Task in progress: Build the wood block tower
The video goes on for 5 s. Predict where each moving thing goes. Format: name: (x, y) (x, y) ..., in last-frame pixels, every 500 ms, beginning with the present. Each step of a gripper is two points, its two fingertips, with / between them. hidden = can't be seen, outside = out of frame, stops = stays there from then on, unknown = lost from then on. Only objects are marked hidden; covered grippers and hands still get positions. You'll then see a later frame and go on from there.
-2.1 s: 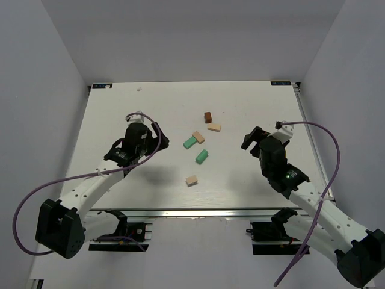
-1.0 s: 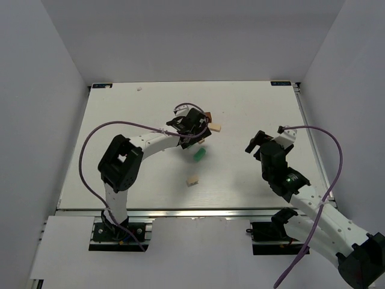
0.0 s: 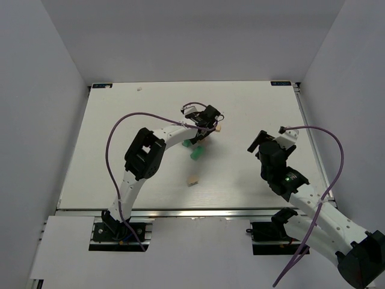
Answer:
tan wooden plank block: (203, 138) (203, 138) (202, 137) (202, 131) (163, 131) (152, 142) (154, 145) (154, 145) (154, 145) (153, 146) hidden
robot's left gripper: (195, 139)/(207, 131) (196, 137)/(203, 131) (196, 134)/(201, 132) (198, 126)/(204, 126) (161, 126)/(168, 126) (148, 140)/(155, 139) (150, 142)/(156, 141) (150, 142)/(156, 141) (145, 145)/(158, 143) (142, 143)/(160, 141) (139, 151)/(157, 149)

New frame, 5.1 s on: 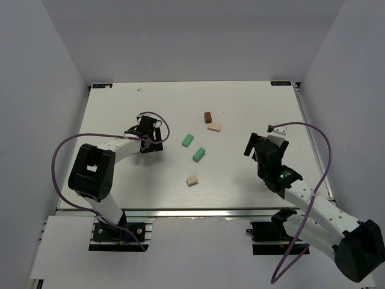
robot's left gripper: (139, 151)/(156, 148) (137, 151)/(155, 149) (149, 137)/(167, 134) (184, 127)/(201, 121) (202, 130)/(213, 114) (209, 134)/(218, 120) (209, 134)/(217, 120) (208, 130)/(215, 118) (208, 125)/(216, 116) (207, 124)/(216, 119) (207, 125)/(217, 121)
robot's right gripper: (251, 143)/(271, 148) (251, 143)/(271, 148) (250, 143)/(270, 147) (248, 139)/(268, 144) (259, 139)/(277, 147) (262, 139)/(281, 148) (265, 140)/(283, 150) (267, 140)/(285, 150) stops

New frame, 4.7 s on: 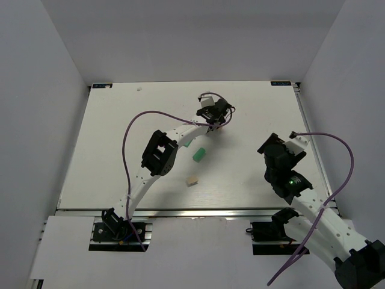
tan wooden plank block: (217, 127) (217, 127) (216, 129) (215, 133) (214, 135) hidden hidden hidden hidden hidden hidden
robot's left gripper: (207, 124)/(217, 120) (208, 125)/(216, 122) (209, 124)/(216, 123) (213, 125)/(213, 125) (210, 125)/(221, 127) (208, 133)/(219, 136) (212, 133)/(218, 134) (196, 133)/(202, 133) (166, 143)/(173, 142) (162, 146)/(169, 144) (162, 146)/(168, 145)

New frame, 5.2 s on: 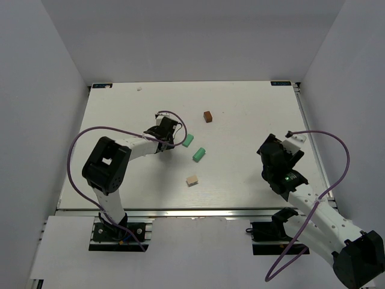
robot's left gripper: (162, 145)/(168, 144) (161, 144)/(167, 144) (161, 144)/(167, 144) (159, 146)/(167, 145) (159, 146)/(167, 146) (157, 147)/(166, 146) (157, 147)/(167, 147) (159, 147)/(169, 147) (153, 141)/(172, 141) (177, 131)/(192, 137) (182, 136)/(194, 142)

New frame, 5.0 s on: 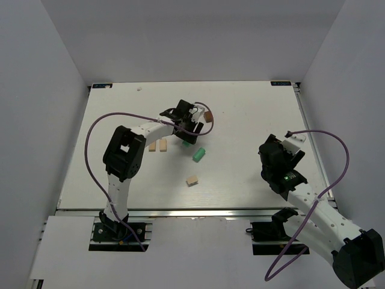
green rectangular block: (188, 141) (187, 140) hidden hidden (156, 140) (157, 144) stops
robot's left gripper: (183, 136)/(195, 142) (185, 139)/(190, 142) (180, 130)/(183, 135) (157, 128)/(159, 134) (155, 139)/(156, 145) (157, 142)/(157, 148) stops
robot's right gripper: (271, 145)/(289, 155) (271, 145)/(290, 155) (272, 145)/(290, 155) (272, 144)/(291, 154) (277, 146)/(295, 155) (281, 144)/(299, 155) stops

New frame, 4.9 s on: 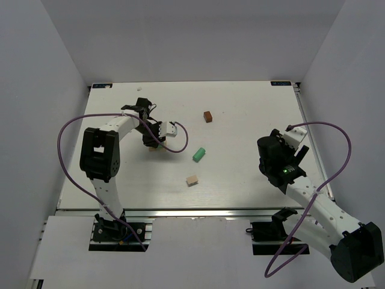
robot's left gripper: (158, 141)/(157, 147) (158, 141)/(157, 147) (157, 140)/(157, 147) (158, 135)/(157, 151) (161, 106)/(168, 122) (179, 83)/(194, 86) (205, 98)/(221, 103) (209, 105)/(223, 111) (210, 113)/(223, 121) (207, 118)/(218, 128) (204, 117)/(212, 129)
robot's right gripper: (280, 141)/(299, 152) (282, 141)/(300, 152) (282, 141)/(300, 152) (282, 141)/(301, 152) (282, 141)/(301, 152) (280, 142)/(299, 153) (274, 143)/(293, 153) (269, 144)/(289, 153) stops

